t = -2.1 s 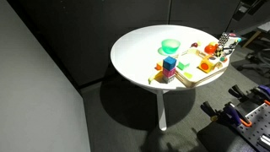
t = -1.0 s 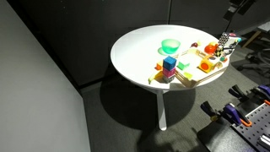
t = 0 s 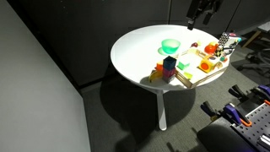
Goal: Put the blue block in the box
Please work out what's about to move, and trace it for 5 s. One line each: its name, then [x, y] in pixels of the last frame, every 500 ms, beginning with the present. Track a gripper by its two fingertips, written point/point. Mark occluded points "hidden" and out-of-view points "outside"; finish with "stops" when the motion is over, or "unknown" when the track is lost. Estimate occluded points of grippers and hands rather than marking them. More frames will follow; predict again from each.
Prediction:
gripper: [205, 25]/[191, 30] [194, 34]/[181, 39] [190, 38]/[178, 43] [190, 38]/[178, 43] [188, 42]/[175, 47] [182, 47]/[170, 52] [178, 51]/[168, 57] [174, 55]/[165, 62] [174, 57]/[164, 64] [172, 60]/[167, 64] [173, 58]/[168, 62]

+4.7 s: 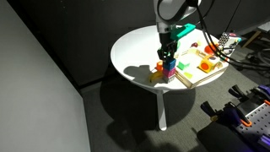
blue block: [169, 63] [173, 58] [176, 53] [179, 51] [183, 50] [188, 48] [194, 48] [197, 48] [195, 52] [188, 57] [188, 58]
gripper: [172, 60]/[167, 64] [175, 55]/[169, 59] [179, 50]/[173, 53] [182, 48]/[176, 51] [186, 47]/[180, 50] [191, 46]/[184, 48] [199, 46]/[192, 48] [201, 46]/[194, 48] [202, 47]/[193, 49] [200, 46]/[188, 49] [197, 46]/[185, 49]

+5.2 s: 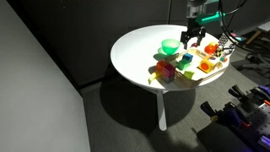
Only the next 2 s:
gripper: [198, 45]/[186, 49] [202, 44]/[189, 48] [204, 40]/[190, 45] [206, 34]/[191, 39] [208, 27]/[192, 32]

